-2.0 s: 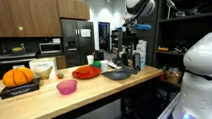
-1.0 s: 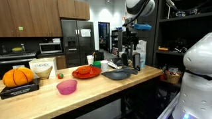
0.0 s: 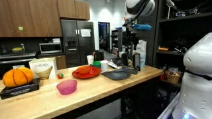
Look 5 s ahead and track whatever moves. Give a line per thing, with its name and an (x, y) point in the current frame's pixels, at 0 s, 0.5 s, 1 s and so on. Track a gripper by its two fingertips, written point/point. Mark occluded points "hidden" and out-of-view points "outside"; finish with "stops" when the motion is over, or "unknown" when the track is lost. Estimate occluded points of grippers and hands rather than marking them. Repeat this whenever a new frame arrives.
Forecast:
gripper: (134, 51)/(127, 52) (131, 50)/(124, 52) (118, 46)/(111, 49) (113, 44)/(107, 48) (114, 46)/(108, 50) (117, 48)/(112, 53) (118, 52)/(112, 56) (119, 56)/(113, 60) (120, 59)/(114, 62) (120, 59)/(114, 63) (117, 61)/(111, 64)

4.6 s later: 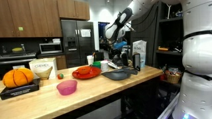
white tongs: (113, 65) (113, 65) (113, 65) (113, 65) (113, 65) (113, 65) (113, 65) (113, 64) (113, 63) (111, 59) (110, 54)
gripper: (119, 59)/(114, 62) (116, 61)/(111, 64) (117, 63)/(112, 66) (118, 64)/(113, 67) (118, 65)/(113, 68) (117, 65)/(112, 68) (115, 66)/(113, 68) (114, 66)/(114, 67) (115, 65)/(115, 66) (116, 60)/(116, 60) (116, 56)/(116, 56)

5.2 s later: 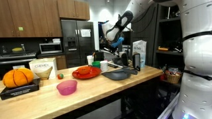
white tongs: (110, 52) (106, 49) (101, 47) (102, 47) (105, 50) (108, 52) (110, 55) (112, 51) (111, 47) (109, 45) (107, 45)
gripper: (115, 54)/(114, 55) (111, 50)/(110, 51) (106, 49)/(106, 50) (108, 51)/(108, 52) (113, 54)/(112, 54) (115, 56)/(114, 56) (118, 58)/(118, 58) (122, 51)/(121, 52) (121, 43)/(121, 44) (116, 39)/(116, 40) (113, 35)/(114, 35)

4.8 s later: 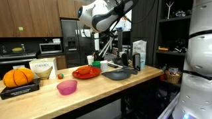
white tongs: (108, 45) (106, 44) (104, 44) (102, 44) (98, 45) (95, 46) (90, 46) (88, 47) (87, 49) (86, 53) (88, 55)
gripper: (114, 37)/(115, 38) (110, 34)/(111, 34) (109, 35)/(110, 35) (109, 35)/(110, 35) (107, 36)/(108, 36) (100, 38)/(101, 38) (95, 37)/(95, 38) (93, 38)/(94, 38) (91, 40)/(92, 41) (92, 45)/(92, 45) (94, 47)/(94, 47)

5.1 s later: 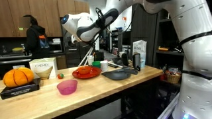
white tongs: (88, 55) (90, 57) (92, 58) (94, 58) (94, 56) (90, 57) (89, 58) (88, 59) (87, 60) (85, 61) (83, 61)
small orange bowl: (84, 70) (84, 70) (84, 70) (84, 70) (84, 70) (84, 70) (83, 70) (83, 71) (82, 71) (81, 71) (80, 72)
gripper: (94, 47)/(95, 47) (97, 48)/(98, 48) (98, 49)/(98, 49) (99, 49)/(99, 49) (98, 47)/(99, 47) (94, 49)/(95, 49) (93, 51)/(93, 52) (92, 53)/(93, 53) (93, 54)/(94, 54) (93, 54)/(93, 54) (88, 53)/(89, 54)

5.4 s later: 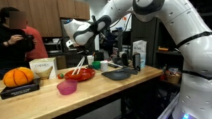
white tongs: (81, 63) (89, 64) (89, 63) (85, 62) (80, 62) (82, 62) (86, 61) (85, 61) (80, 61) (81, 61) (86, 61)
small orange bowl: (75, 74) (82, 76) (85, 75) (83, 73) (78, 74) (80, 73) (83, 73) (84, 72) (81, 72) (81, 72) (84, 73)
gripper: (85, 57)/(86, 57) (94, 58)/(94, 58) (96, 55)/(96, 55) (88, 54)/(89, 54) (81, 54)/(82, 54) (87, 54)/(88, 54) (90, 52)/(90, 52) (87, 51)/(87, 51) (81, 50)/(82, 50) (80, 52)/(81, 52) (89, 52)/(90, 52)

